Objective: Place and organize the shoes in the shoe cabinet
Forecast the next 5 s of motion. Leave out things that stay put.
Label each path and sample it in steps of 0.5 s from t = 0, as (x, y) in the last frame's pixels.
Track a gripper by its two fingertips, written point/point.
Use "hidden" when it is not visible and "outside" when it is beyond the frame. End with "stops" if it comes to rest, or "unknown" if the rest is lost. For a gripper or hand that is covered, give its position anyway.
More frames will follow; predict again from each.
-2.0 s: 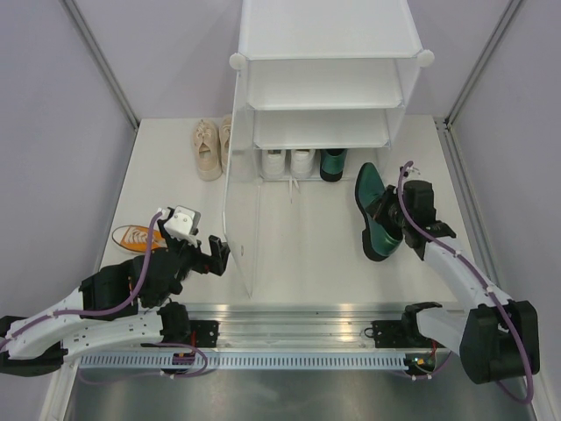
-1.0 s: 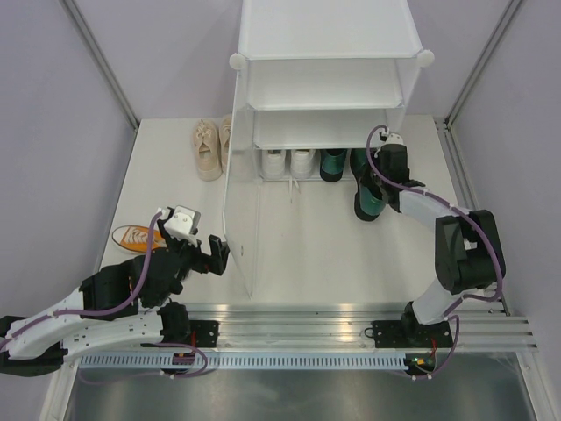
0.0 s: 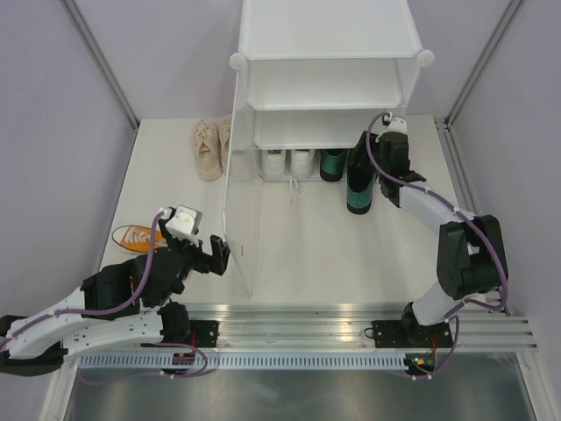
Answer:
green leather shoe: (361, 175) (362, 175) (362, 175) (360, 169) (359, 166) (359, 164) (359, 163) (360, 160) stops
robot's right gripper: (352, 152)/(369, 155) (365, 184)/(377, 186) (360, 219)/(367, 221) (353, 199)/(361, 202) (355, 193)/(362, 196) (355, 191)/(362, 193) (355, 189)/(362, 191) (371, 163)/(377, 167) (386, 162)/(391, 166) (372, 185)/(378, 189) (357, 190)/(363, 193)

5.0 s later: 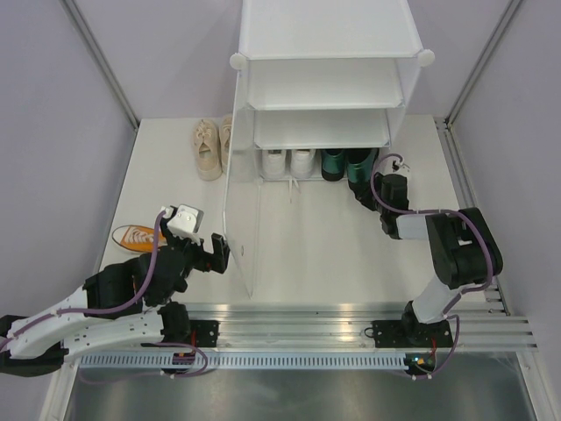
robot's right gripper: (356, 189)/(362, 193) (355, 189)/(361, 191) (360, 188)/(367, 189) (361, 179)/(377, 184) (366, 174)/(382, 187) (360, 168)/(370, 182) (360, 169)/(369, 183) (360, 177)/(370, 193) (358, 173)/(364, 187) (356, 174)/(358, 180) (361, 167)/(367, 173)

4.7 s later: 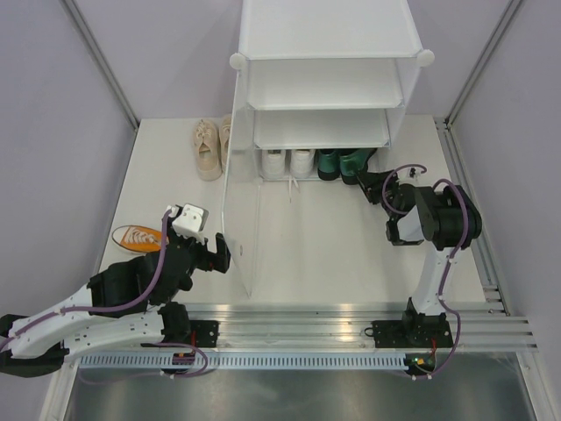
robot's left gripper: (201, 228)/(233, 240) (200, 228)/(233, 240) (200, 228)/(233, 240) (201, 228)/(234, 239) (201, 228)/(234, 239) (203, 229)/(235, 240) (202, 229)/(235, 240) (202, 229)/(235, 240) (202, 229)/(234, 240) (194, 227)/(227, 237) (165, 213)/(203, 212)
robot's right gripper: (357, 173)/(359, 179) (364, 165)/(370, 171) (367, 171)/(375, 176) (370, 169)/(378, 174) (374, 167)/(383, 171) (383, 168)/(389, 170) (382, 183)/(387, 186) (374, 179)/(378, 181) (369, 177)/(374, 182) (374, 177)/(383, 184) (372, 198)/(382, 204)

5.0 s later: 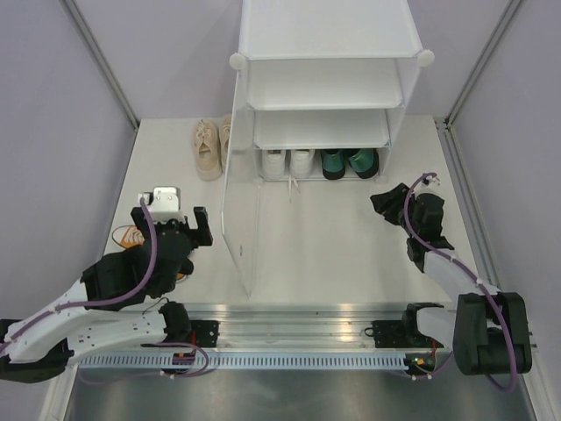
beige sneaker: (207, 150) (207, 150) (207, 150) (207, 150) (207, 150) (207, 153) (206, 176) (211, 229) (240, 254) (268, 274) (320, 296)
beige sneaker: (231, 146) (231, 146) (231, 146) (231, 146) (231, 146) (230, 149) (228, 170) (232, 219) (264, 243) (300, 270) (351, 306)
translucent cabinet door: (240, 182) (240, 182) (240, 182) (240, 182) (240, 182) (240, 182) (240, 182) (244, 182) (273, 182) (306, 169) (312, 164)
robot's left gripper: (167, 214)/(205, 213) (169, 205)/(201, 194) (203, 142)/(229, 131) (205, 148)/(224, 140) (216, 155)/(232, 149) (221, 155)/(222, 154) (215, 176)/(215, 176) (222, 228)/(222, 228) (253, 257)/(253, 257) (282, 278)/(282, 278) (328, 303)/(328, 303)
robot's right gripper: (372, 197)/(382, 203) (366, 205)/(376, 211) (363, 208)/(372, 214) (362, 211)/(371, 217) (362, 211)/(370, 217) (362, 209)/(371, 215) (364, 208)/(373, 213) (364, 215)/(373, 219) (368, 221)/(377, 226) (377, 211)/(387, 216) (420, 182)/(438, 195)

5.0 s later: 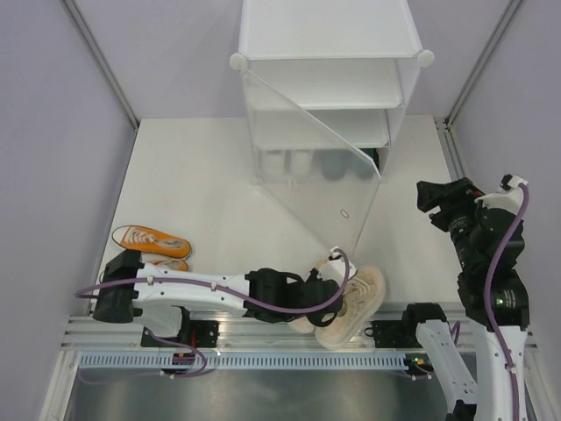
beige sneaker: (321, 296) (359, 284) (399, 257) (413, 244) (410, 242) (407, 239) (406, 239) (406, 239) (404, 239) (394, 240) (376, 242)
beige sneaker: (352, 307) (385, 303) (428, 271) (444, 257) (440, 256) (437, 255) stops
translucent cabinet door: (312, 164) (319, 158) (320, 157) (317, 159) (312, 164) (306, 169) (304, 170) (304, 170) (304, 170) (294, 174) (276, 181)
robot's left gripper: (328, 303)/(328, 303) (374, 293)/(374, 293) (416, 252)/(416, 252) (420, 245)/(421, 246) (395, 228)/(424, 244) (371, 263)/(399, 282) (315, 288)/(343, 307) (315, 280)/(345, 299) (317, 250)/(351, 263) (308, 243)/(339, 253) (272, 263)/(300, 271)
robot's right gripper: (420, 182)/(439, 195) (450, 177)/(470, 196) (483, 174)/(500, 197) (472, 179)/(491, 203) (468, 183)/(487, 206) (419, 201)/(440, 219) (392, 223)/(413, 238) (377, 235)/(397, 248) (387, 242)/(389, 243) (385, 242)/(385, 242) (359, 239)/(359, 239)

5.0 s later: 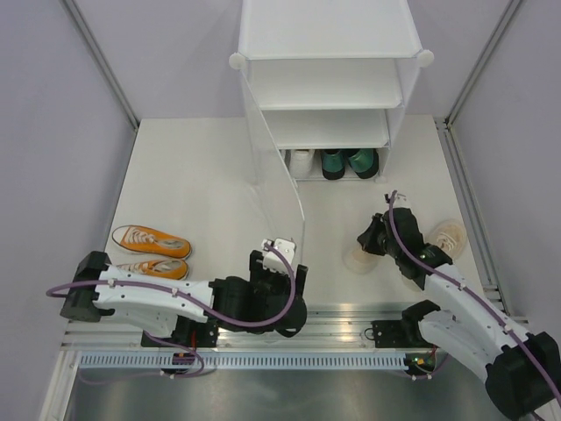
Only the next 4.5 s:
beige sneaker: (376, 242) (343, 250) (341, 250) (341, 250) (339, 250) (333, 247) (335, 215) (313, 162) (292, 109) (281, 84)
translucent cabinet door: (275, 182) (254, 184) (249, 184) stops
robot's left gripper: (272, 263)/(300, 271) (241, 266)/(270, 273) (229, 272)/(257, 279) (226, 274)/(255, 282) (228, 274)/(250, 287) (220, 262)/(246, 272) (214, 250)/(245, 257) (216, 242)/(248, 245) (219, 231)/(251, 234) (211, 225)/(244, 228)
robot's right gripper: (359, 239)/(359, 239) (321, 254)/(321, 254) (328, 242)/(346, 241) (335, 269)/(355, 272) (335, 267)/(341, 269) (344, 264)/(344, 264) (348, 237)/(348, 237) (321, 182)/(321, 182) (306, 121)/(306, 121) (290, 91)/(290, 91)

